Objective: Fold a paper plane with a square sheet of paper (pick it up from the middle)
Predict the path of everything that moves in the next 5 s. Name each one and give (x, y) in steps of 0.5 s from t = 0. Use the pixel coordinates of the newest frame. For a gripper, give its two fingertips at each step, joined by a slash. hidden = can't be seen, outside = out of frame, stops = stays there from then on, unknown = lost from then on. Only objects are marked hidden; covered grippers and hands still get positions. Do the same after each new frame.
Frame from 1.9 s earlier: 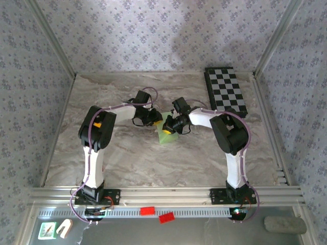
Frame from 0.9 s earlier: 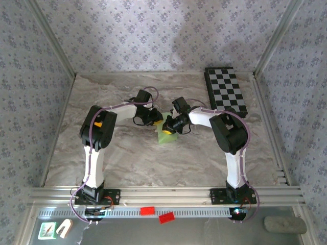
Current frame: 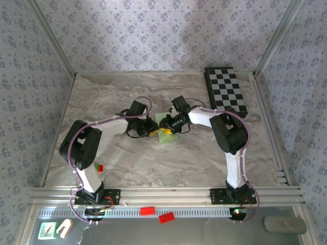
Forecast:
robot's left gripper: (156, 132)/(158, 130) (161, 136)/(162, 135) (161, 140)/(162, 140) stops

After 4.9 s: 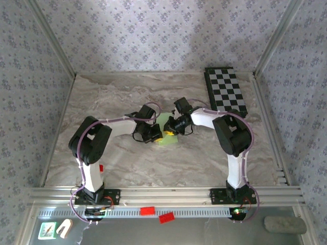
light green folded paper: (167, 129) (167, 130) (166, 130) (166, 130) (166, 130) (166, 130) (166, 129) (163, 126) (161, 123) stops
robot's left gripper: (161, 139)/(162, 139) (161, 139)/(162, 138) (162, 140)/(163, 139) (161, 142)/(162, 142) (161, 142)/(162, 142) (161, 142)/(162, 142) (160, 144)/(162, 144) (157, 145)/(158, 145) (157, 132)/(158, 132) (157, 134)/(157, 134) (155, 137)/(156, 137)
robot's right gripper: (165, 132)/(166, 133) (165, 133)/(167, 134) (165, 133)/(167, 134) (164, 131)/(166, 131) (165, 133)/(166, 133) (166, 136)/(166, 136) (165, 135)/(166, 136) (165, 135)/(165, 135) (160, 129)/(161, 129) stops

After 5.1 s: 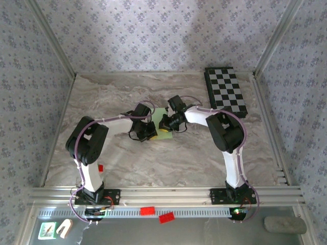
robot's left gripper: (155, 137)/(156, 137) (156, 137)/(156, 137) (156, 137)/(156, 137) (157, 136)/(158, 135) (159, 134)/(159, 134) (157, 141)/(157, 140) (151, 141)/(153, 140) (155, 122)/(158, 120) (162, 123)/(165, 122) (157, 128)/(159, 127) (156, 129)/(158, 128)
robot's right gripper: (160, 129)/(161, 129) (171, 118)/(171, 119) (162, 120)/(163, 121) (163, 127)/(163, 127) (163, 127)/(163, 127) (163, 127)/(163, 127) (162, 127)/(163, 127) (164, 120)/(169, 122) (169, 123)/(175, 126) (167, 123)/(172, 127) (165, 127)/(169, 129)

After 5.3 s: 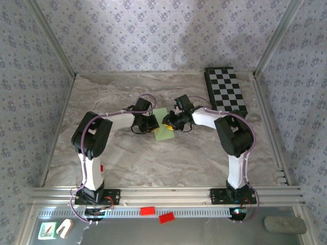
light green folded paper: (162, 124) (162, 124) (161, 123) (159, 118) (156, 111) (154, 106) (154, 105) (150, 105) (140, 106) (139, 109) (143, 114)
robot's left gripper: (156, 129)/(157, 128) (157, 129)/(158, 128) (156, 128)/(157, 128) (150, 124)/(152, 122) (141, 124)/(148, 114) (149, 117)/(153, 107) (150, 112)/(152, 109) (150, 112)/(151, 111) (143, 114)/(143, 114) (131, 114)/(131, 114) (146, 124)/(150, 125)
robot's right gripper: (164, 124)/(167, 126) (163, 126)/(166, 128) (161, 125)/(163, 127) (162, 126)/(162, 126) (159, 112)/(159, 112) (155, 107)/(155, 107) (157, 108)/(157, 109) (158, 108)/(161, 111) (167, 111)/(172, 114) (178, 109)/(183, 112) (190, 113)/(195, 117)

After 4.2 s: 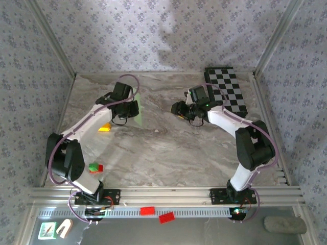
light green folded paper: (136, 107) (141, 111) (145, 116) (149, 120) (149, 120) (154, 124) (157, 125) stops
robot's left gripper: (136, 112)/(136, 112) (134, 118)/(135, 118) (152, 126)/(159, 126) (135, 120)/(146, 114) (122, 127)/(135, 116) (128, 125)/(139, 115) (137, 134)/(148, 124) (143, 139)/(152, 129) (147, 139)/(153, 133) (151, 134)/(156, 129) (151, 129)/(155, 125)
robot's right gripper: (172, 111)/(177, 114) (182, 109)/(188, 113) (193, 113)/(199, 117) (167, 116)/(172, 119) (151, 123)/(155, 124) (157, 129)/(161, 130) (159, 123)/(164, 124) (160, 126)/(164, 127) stops

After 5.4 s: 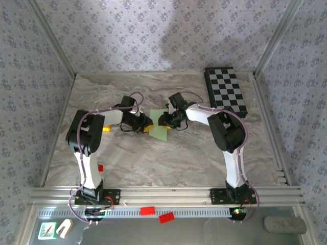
robot's left gripper: (152, 128)/(154, 127) (153, 127)/(153, 127) (154, 125)/(155, 125) (155, 126)/(155, 125) (155, 126)/(155, 125) (155, 126)/(155, 126) (154, 126)/(155, 124) (151, 123)/(154, 120) (152, 127)/(154, 125) stops
robot's right gripper: (160, 125)/(164, 126) (163, 122)/(172, 122) (156, 132)/(165, 125) (155, 137)/(160, 128) (159, 135)/(161, 131) (159, 134)/(161, 130) (159, 133)/(160, 133) (157, 138)/(157, 138) (157, 138)/(157, 138) (160, 135)/(160, 135) (161, 134)/(161, 134)

